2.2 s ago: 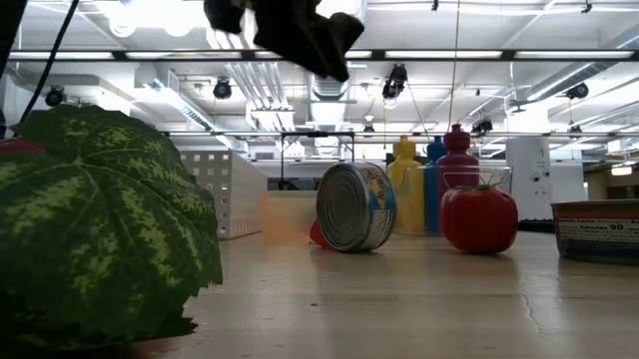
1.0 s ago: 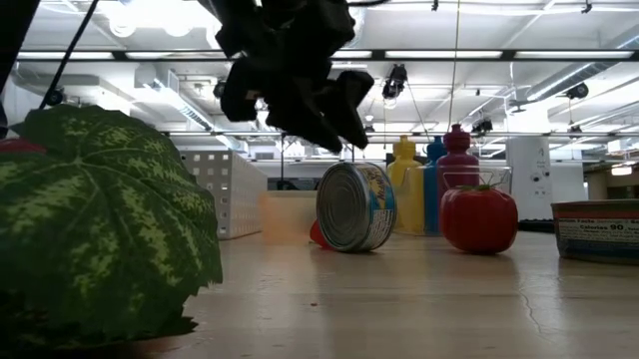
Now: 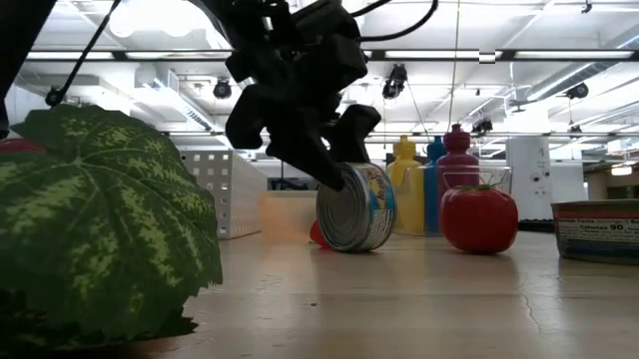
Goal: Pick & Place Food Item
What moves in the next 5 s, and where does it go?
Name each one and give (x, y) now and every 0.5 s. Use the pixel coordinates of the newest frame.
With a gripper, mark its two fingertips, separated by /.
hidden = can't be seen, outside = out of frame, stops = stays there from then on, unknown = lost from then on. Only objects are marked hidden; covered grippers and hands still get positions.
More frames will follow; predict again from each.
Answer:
tuna can with blue and yellow label: (356, 207) (355, 206) (353, 206) (355, 207) (356, 207) (357, 207) (364, 195) (349, 138) (307, 90) (253, 76) (209, 112)
robot's left gripper: (370, 181)/(339, 184) (362, 184)/(344, 186) (360, 187)/(344, 187) (361, 186)/(348, 183) (364, 184)/(351, 181) (366, 183)/(353, 179) (371, 172)/(361, 168) (361, 118)/(355, 111) (315, 69)/(315, 60) (257, 64)/(264, 57) (212, 101)/(223, 100)

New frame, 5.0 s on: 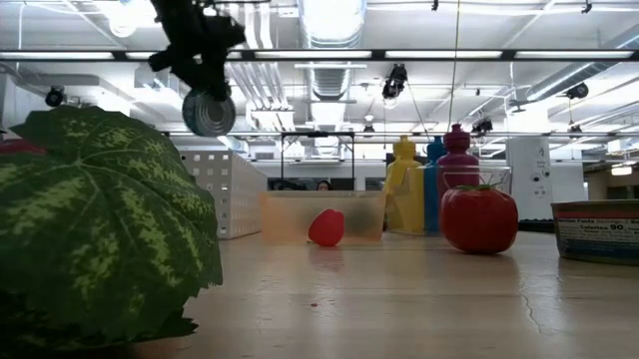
robot's left gripper: (212, 101)/(223, 100) (217, 153)/(229, 151) (211, 179)/(223, 176) (206, 180)/(225, 175) (207, 161)/(228, 156) (207, 113)/(224, 105) (215, 91)/(223, 81) (226, 65)/(226, 51) (226, 59)/(225, 45) (209, 18)/outside outside

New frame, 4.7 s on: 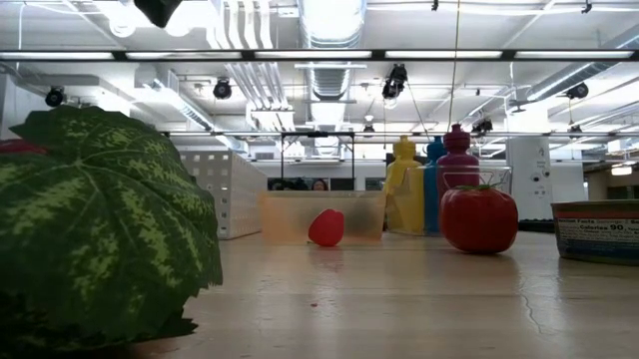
robot's right gripper: outside (487, 2)/(486, 3) (474, 2)/(464, 30) (459, 31)/(452, 69) (468, 49)/(457, 91) (465, 75)/(454, 111) (467, 115)/(454, 140) (487, 174)/(471, 184) (490, 210)/(475, 212) (494, 223)/(476, 227) (482, 225)/(469, 228)

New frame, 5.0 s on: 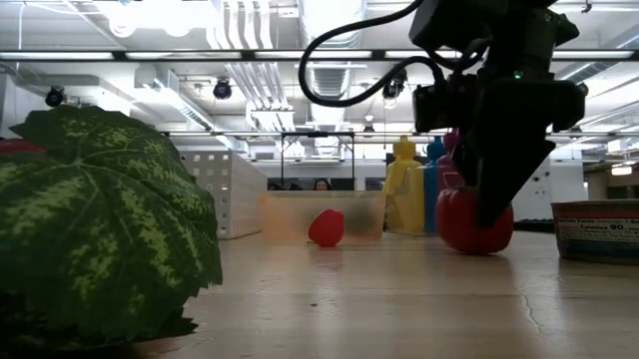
red tomato: (474, 220) (465, 214) (456, 203) (444, 169) (432, 134) (426, 120) (425, 119) (409, 102) (361, 90) (335, 132) (331, 158)
robot's right gripper: (482, 225)/(469, 228) (470, 221)/(462, 226) (450, 206)/(450, 215) (435, 176)/(439, 190) (424, 125)/(432, 150) (416, 113)/(427, 138) (417, 113)/(427, 138) (406, 100)/(420, 129) (338, 68)/(357, 95) (320, 125)/(341, 142) (308, 154)/(330, 168)

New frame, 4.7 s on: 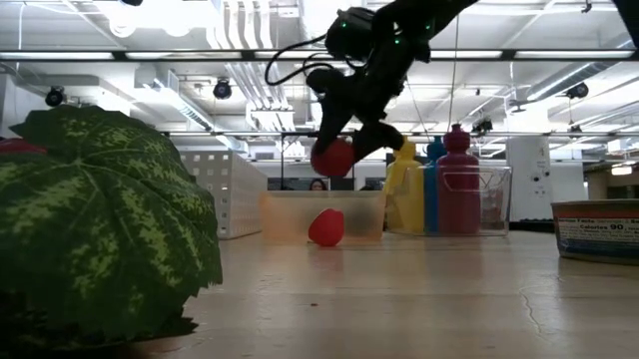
red tomato: (332, 158) (329, 159) (326, 166) (324, 180) (326, 192) (326, 204) (326, 212) stops
robot's right gripper: (319, 152)/(340, 166) (304, 156)/(326, 169) (314, 153)/(334, 165) (308, 178)/(329, 186) (313, 191)/(335, 194) (309, 191)/(339, 196) (306, 143)/(334, 149) (307, 52)/(334, 69) outside/(395, 16) outside outside

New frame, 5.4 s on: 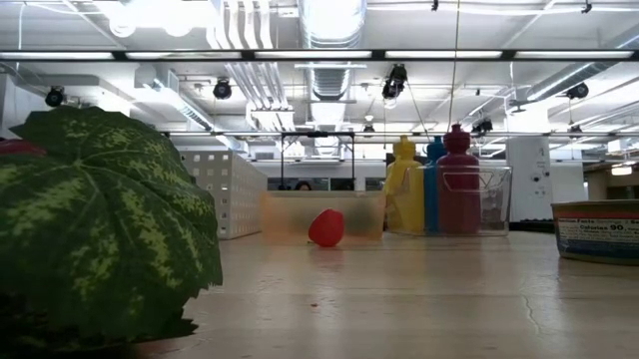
clear plastic bottle: hidden hidden hidden hidden hidden hidden hidden hidden hidden (527, 48) (487, 41)

